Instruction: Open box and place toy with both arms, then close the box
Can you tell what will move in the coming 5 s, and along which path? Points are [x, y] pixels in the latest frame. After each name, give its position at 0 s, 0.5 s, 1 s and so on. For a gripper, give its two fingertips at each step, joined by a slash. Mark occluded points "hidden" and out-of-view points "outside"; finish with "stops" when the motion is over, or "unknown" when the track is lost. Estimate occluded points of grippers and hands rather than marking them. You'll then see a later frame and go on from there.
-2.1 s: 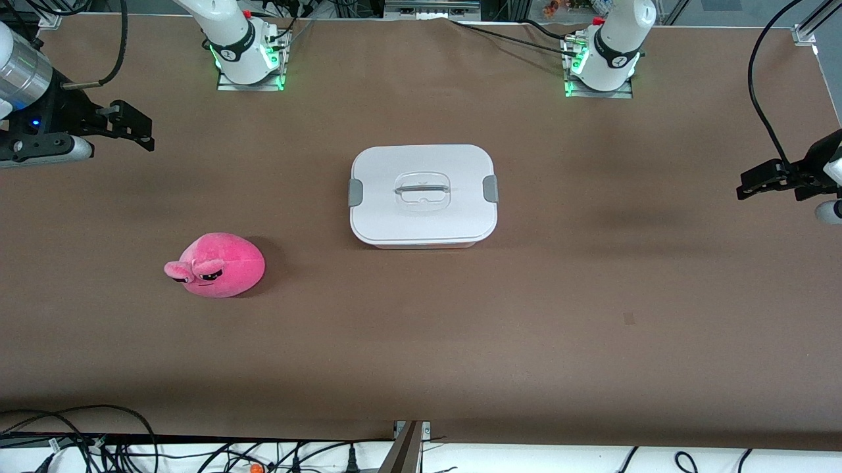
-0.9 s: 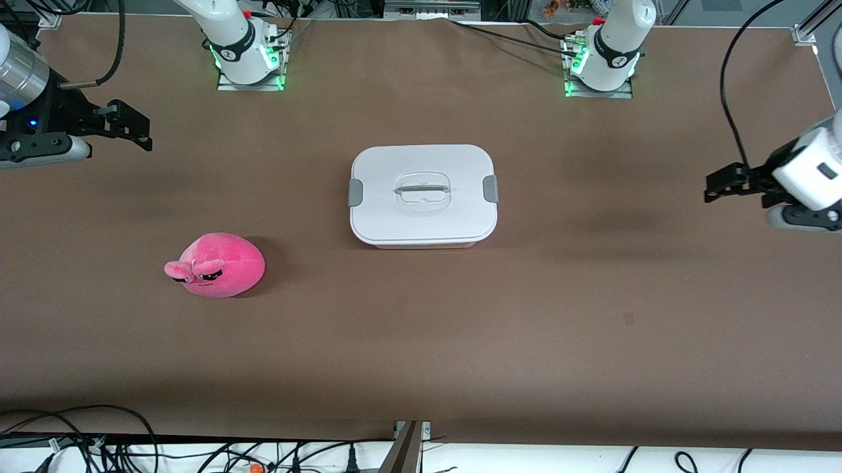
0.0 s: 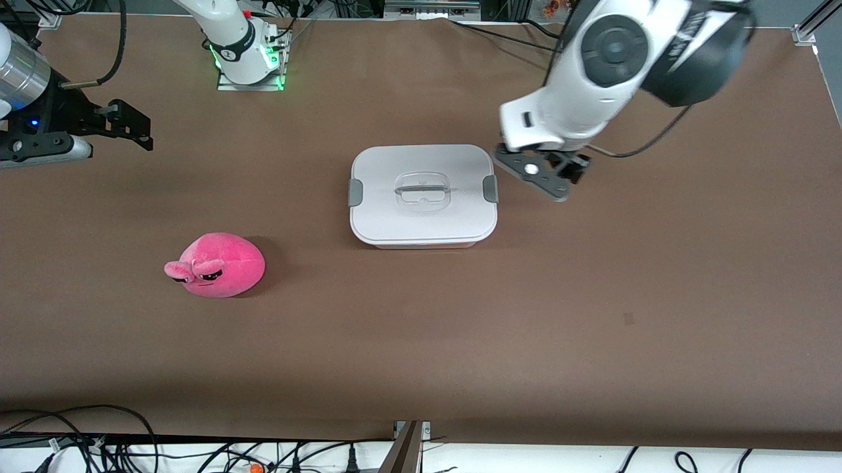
white box lid with handle: [422, 194] [422, 194] [422, 194] [422, 194] [422, 194] [426, 192] [429, 189] [475, 200] [572, 221] [689, 241] [729, 246]
robot's left gripper: [514, 149]/[554, 176] [456, 149]/[483, 182] [425, 163]/[441, 199] [418, 167]/[428, 202] [420, 170]/[428, 205] [417, 176]/[420, 189] [419, 182]/[420, 184] [448, 182]/[449, 184] [587, 218]/[589, 221] [713, 241]/[715, 244] [756, 239]/[758, 242]
robot's right gripper: [93, 152]/[149, 146] [90, 150]/[146, 144] [90, 149]/[146, 143] [91, 148]/[146, 142] [95, 149]/[150, 143] [98, 150]/[152, 144] [98, 150]/[152, 144] [98, 150]/[152, 144] [98, 150]/[152, 144] [108, 166]/[160, 160] [151, 231]/[195, 225]

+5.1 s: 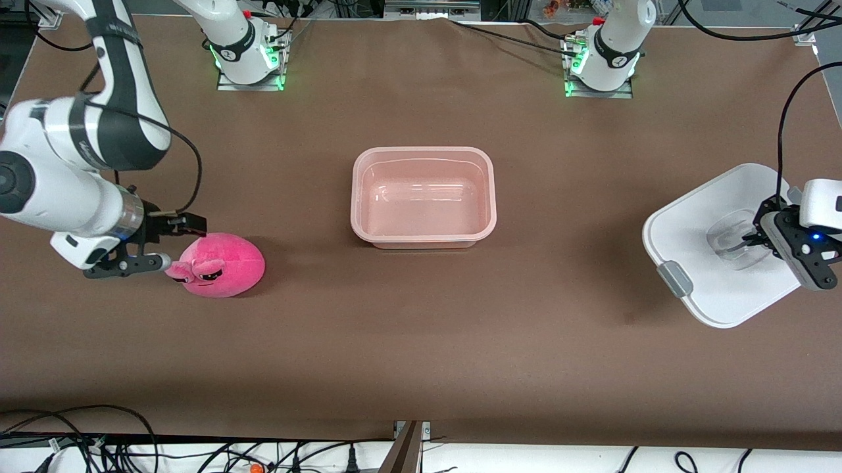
pink plush toy: [217, 265] [217, 265] [217, 265] [217, 265] [220, 267] [221, 267] [239, 235] [294, 193] [353, 168] [383, 173] [395, 188]
robot's left gripper: [752, 239]/[754, 242] [740, 240]/[742, 243] [740, 240]/[742, 243] [734, 240]/[736, 244] stops
robot's right gripper: [157, 237]/[200, 231] [171, 247]/[210, 241] [172, 251]/[210, 244] [175, 257]/[214, 250] [190, 266]/[219, 259] [203, 263]/[209, 262] [215, 239]/[219, 238] [278, 185]/[282, 183] [365, 155]/[368, 152] [392, 168]/[394, 164] [403, 176]/[404, 173]

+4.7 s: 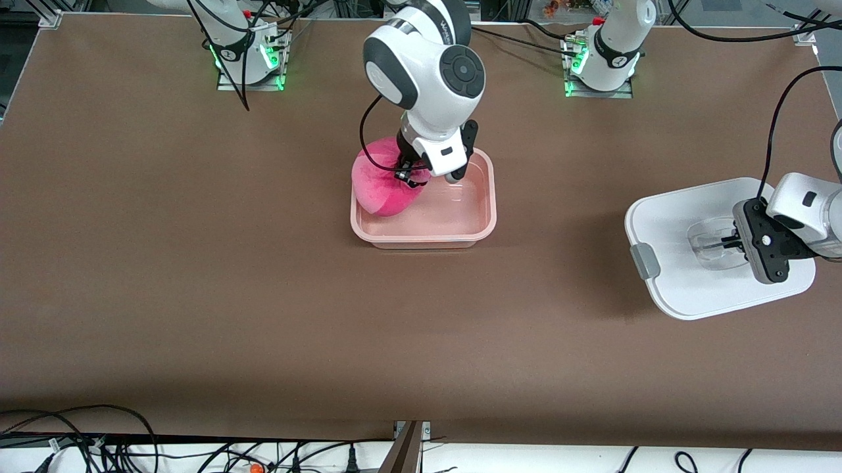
white box lid with handle: [720, 248] [720, 248] [720, 248] [714, 249] [669, 246] [555, 225] [470, 208] [441, 197] [427, 196] stops
pink plush toy: [391, 177] [398, 195] [407, 203] [423, 208] [434, 207] [433, 206] hidden hidden hidden hidden hidden
robot's left gripper: [731, 242]/[732, 246] [731, 243]/[732, 246] [730, 243]/[731, 246] [727, 243]/[728, 246] [679, 242]/[679, 246] [560, 220]/[560, 223] [467, 199]/[466, 202] [437, 187]/[437, 189] [424, 187]/[424, 189] [422, 188]/[422, 191] [417, 188]/[418, 191]
robot's right gripper: [399, 168]/[401, 165] [404, 185]/[405, 182] [410, 204]/[416, 186] [407, 218]/[421, 187] [349, 199]/[381, 168] [236, 176]/[285, 151] [163, 139]/[216, 128] [91, 155]/[145, 147] [97, 150]/[151, 147] stops

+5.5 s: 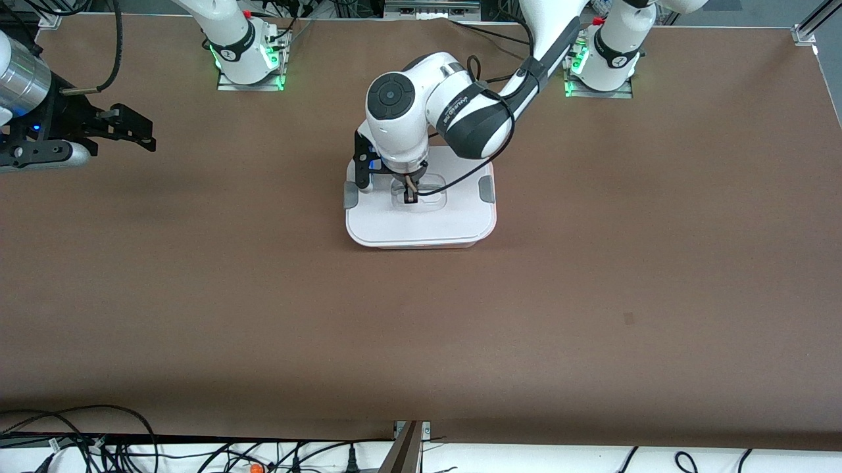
robot's left gripper: [414, 188]/[415, 190] [415, 187]/[415, 190] [419, 184]/[419, 187] [421, 184]/[421, 187] [419, 185]/[420, 188] [419, 185]/[419, 188] [417, 180]/[417, 201] [451, 202]/[464, 242] [576, 255]/[610, 294] [750, 252]/[815, 282] [776, 217]/[836, 219]

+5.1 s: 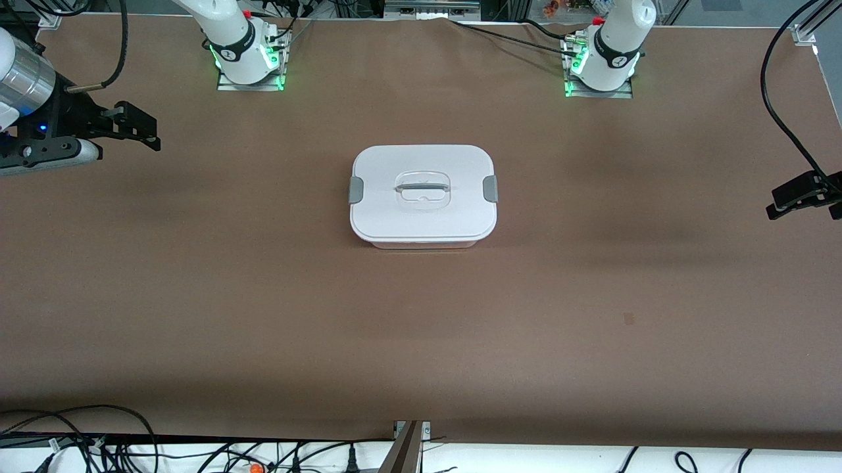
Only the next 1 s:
robot's left gripper: [774, 214]/[832, 214] [755, 196]/[807, 192] [744, 198]/[795, 195]

